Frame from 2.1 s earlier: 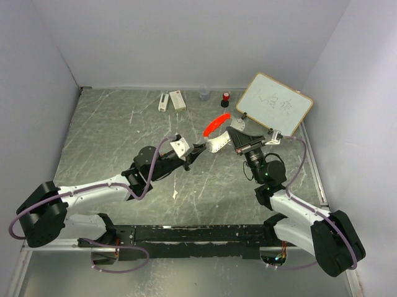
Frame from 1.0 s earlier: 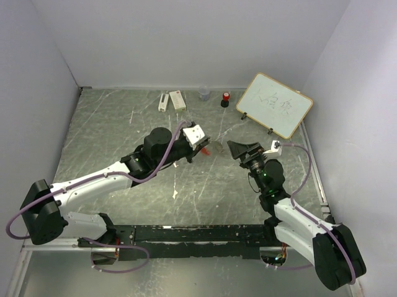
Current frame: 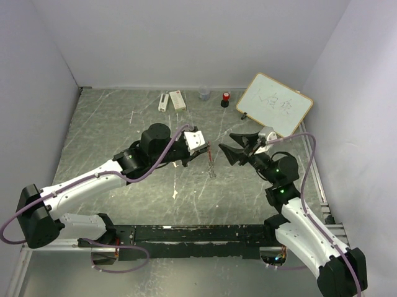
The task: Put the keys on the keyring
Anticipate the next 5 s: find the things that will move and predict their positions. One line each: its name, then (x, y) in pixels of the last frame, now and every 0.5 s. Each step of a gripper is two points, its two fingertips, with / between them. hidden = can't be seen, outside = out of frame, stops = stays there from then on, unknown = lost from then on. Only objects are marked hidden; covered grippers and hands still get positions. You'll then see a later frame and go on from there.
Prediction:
metal keyring holder with red handle: (211, 161) (202, 169) (205, 168) (205, 169) (207, 168) (209, 167) (210, 167) (209, 167) (208, 166) (207, 165) (205, 162)
robot's left gripper: (207, 148)/(207, 148) (206, 153)/(206, 153) (207, 155)/(207, 155) (208, 157)/(208, 157) (208, 156)/(208, 156) (208, 155)/(208, 155) (208, 153)/(208, 153) (206, 150)/(206, 150) (205, 148)/(205, 148) (208, 149)/(208, 149) (202, 146)/(202, 146)
robot's right gripper: (220, 143)/(230, 134) (213, 156)/(218, 144) (212, 157)/(214, 152) (210, 156)/(211, 153) (210, 156)/(210, 153) (209, 157)/(210, 152) (208, 155)/(209, 152) (211, 152)/(211, 151) (212, 149)/(213, 148) (214, 145)/(214, 145) (220, 145)/(224, 138)

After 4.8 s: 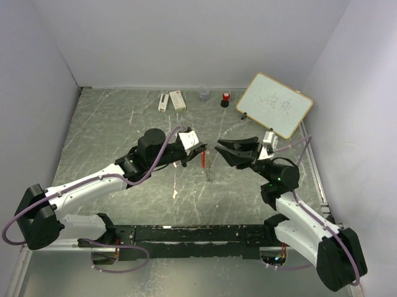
metal keyring holder with red handle: (207, 164) (202, 157) (205, 161) (207, 166) (207, 167) (206, 167) (209, 156) stops
robot's left gripper: (205, 147)/(205, 147) (202, 141)/(202, 141) (205, 148)/(205, 148) (206, 151)/(206, 151) (207, 152)/(207, 152) (207, 151)/(207, 151) (204, 145)/(204, 145) (204, 146)/(204, 146) (205, 145)/(205, 145) (206, 144)/(206, 144) (208, 138)/(208, 138)
robot's right gripper: (216, 145)/(218, 140) (216, 143)/(219, 137) (212, 146)/(215, 140) (210, 151)/(212, 146) (209, 152)/(210, 149) (208, 152)/(209, 150) (212, 148)/(212, 147) (214, 144)/(214, 143) (213, 141)/(214, 141) (213, 142)/(213, 141) (210, 151)/(223, 130)

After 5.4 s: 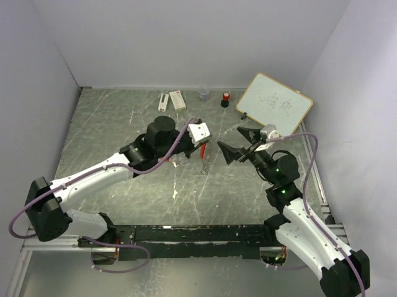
metal keyring holder with red handle: (205, 157) (208, 152) (204, 158) (195, 163) (190, 166) (190, 166) (190, 166) (190, 165) (195, 163) (206, 162) (203, 165)
black-headed key: hidden hidden (211, 145) (201, 146) (195, 146) (195, 146) (195, 146) (195, 146) (195, 146) hidden hidden
robot's left gripper: (208, 139)/(208, 139) (204, 140)/(204, 140) (202, 146)/(202, 146) (192, 127)/(206, 140) (176, 136)/(193, 145) (174, 140)/(188, 146) (173, 140)/(187, 146) (171, 140)/(185, 146) (171, 141)/(185, 146) (182, 143)/(193, 151) (189, 147)/(198, 159)
robot's right gripper: (219, 141)/(237, 127) (230, 135)/(251, 129) (233, 134)/(255, 130) (228, 139)/(249, 135) (204, 166)/(216, 160) (199, 166)/(208, 161) (195, 158)/(201, 155) (196, 160)/(201, 157) (199, 156)/(200, 156) (204, 149)/(205, 148) (200, 152)/(201, 151)

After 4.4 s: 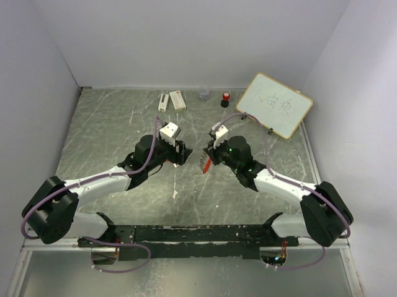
metal keyring holder with red handle: (206, 162) (203, 164) (201, 166) (201, 168) (201, 169) (195, 168) (196, 165) (197, 165) (197, 166) (200, 168) (203, 170)
robot's left gripper: (180, 142)/(191, 150) (189, 146)/(198, 159) (189, 152)/(193, 159) (194, 154)/(197, 162) (195, 156)/(197, 161) (197, 159)/(197, 159) (193, 155)/(193, 155) (190, 157)/(190, 157) (193, 157)/(193, 157) (196, 158)/(196, 158) (197, 160)/(197, 160)
robot's right gripper: (204, 149)/(205, 148) (201, 151)/(201, 150) (199, 155)/(199, 155) (198, 157)/(198, 157) (197, 159)/(197, 158) (197, 158)/(198, 157) (201, 157)/(208, 145) (205, 152)/(213, 144) (199, 159)/(204, 151) (199, 160)/(201, 156) (208, 152)/(208, 151)

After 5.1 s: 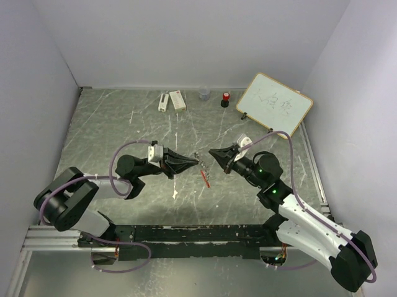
metal keyring holder with red handle: (203, 170) (203, 170) (205, 164) (201, 162) (195, 160) (187, 154) (177, 149) (165, 145) (153, 140) (146, 137) (148, 138)
robot's left gripper: (197, 162)/(197, 162) (199, 161)/(199, 161) (201, 155)/(201, 155) (203, 152)/(203, 152) (202, 154)/(202, 154) (200, 155)/(200, 155) (174, 137)/(174, 137) (154, 129)/(154, 129) (141, 130)/(141, 130) (134, 130)/(134, 130) (134, 130)/(134, 130)
robot's right gripper: (209, 151)/(210, 150) (208, 154)/(211, 151) (206, 161)/(208, 157) (200, 164)/(202, 160) (203, 159)/(206, 155) (209, 152)/(213, 149) (196, 153)/(202, 149) (172, 163)/(177, 158) (170, 162)/(174, 156) (167, 160)/(170, 155) (172, 157)/(172, 157)

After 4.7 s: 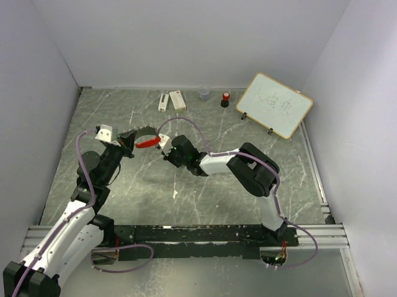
metal keyring holder with red handle: (146, 137) (149, 138) (168, 149) (176, 157) (181, 160) (187, 162) (189, 163) (192, 160) stops
red-headed key: hidden (176, 134) (186, 140) (190, 149) (188, 157) (189, 160) (190, 160) (191, 159) (191, 154) (192, 150) (189, 155)
robot's left gripper: (134, 130)/(134, 130) (138, 131)/(138, 131) (162, 141)/(162, 141) (172, 149)/(172, 149) (178, 152)/(178, 152) (185, 154)/(185, 154) (188, 156)/(188, 156) (188, 153)/(188, 153) stops
robot's right gripper: (169, 157)/(169, 156) (172, 140)/(172, 139) (190, 136)/(190, 135) (192, 147)/(193, 146) (191, 154)/(191, 154) (191, 157)/(191, 156) (191, 155)/(191, 154) (192, 150)/(192, 149) (192, 146)/(192, 145) (194, 144)/(194, 144) (199, 138)/(199, 138)

